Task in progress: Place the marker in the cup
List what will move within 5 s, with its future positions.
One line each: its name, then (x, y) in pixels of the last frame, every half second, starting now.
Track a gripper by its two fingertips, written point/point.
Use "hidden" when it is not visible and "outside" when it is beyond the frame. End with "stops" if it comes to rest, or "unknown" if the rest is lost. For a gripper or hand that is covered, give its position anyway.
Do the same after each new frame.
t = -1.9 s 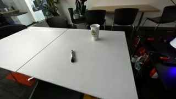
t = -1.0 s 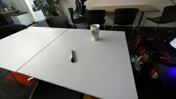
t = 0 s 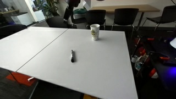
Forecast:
gripper: (68, 17)/(65, 23) (66, 26)/(58, 30) (65, 35)/(53, 37) (62, 37)/(50, 38) (67, 37)/(55, 39) (70, 41)/(58, 43) (72, 45)/(60, 47) (75, 49)/(63, 52) (75, 50)/(64, 53) (75, 52)/(64, 54) (74, 54)/(64, 56)

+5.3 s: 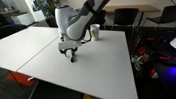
black and white marker: (72, 56) (70, 55) (69, 54) (69, 52) (72, 45) (76, 39) (79, 31) hidden hidden hidden hidden
gripper: (73, 54)/(66, 56) (71, 55)/(69, 55) (70, 54)/(68, 55) (69, 50)/(67, 50) (72, 44)/(70, 44) (77, 36)/(75, 36) (80, 26)/(78, 26) (82, 22)/(80, 22) (85, 21)/(83, 21) (88, 12)/(86, 13) (92, 8)/(90, 9)

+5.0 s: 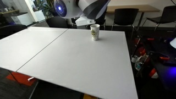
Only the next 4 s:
gripper: (92, 8)/(90, 9) (98, 7)/(96, 7) (98, 9)/(96, 10) (96, 14)/(95, 14) (95, 18)/(93, 18) (96, 18)/(91, 19) (96, 14)/(87, 15) (97, 9)/(87, 9) (98, 7)/(88, 8)

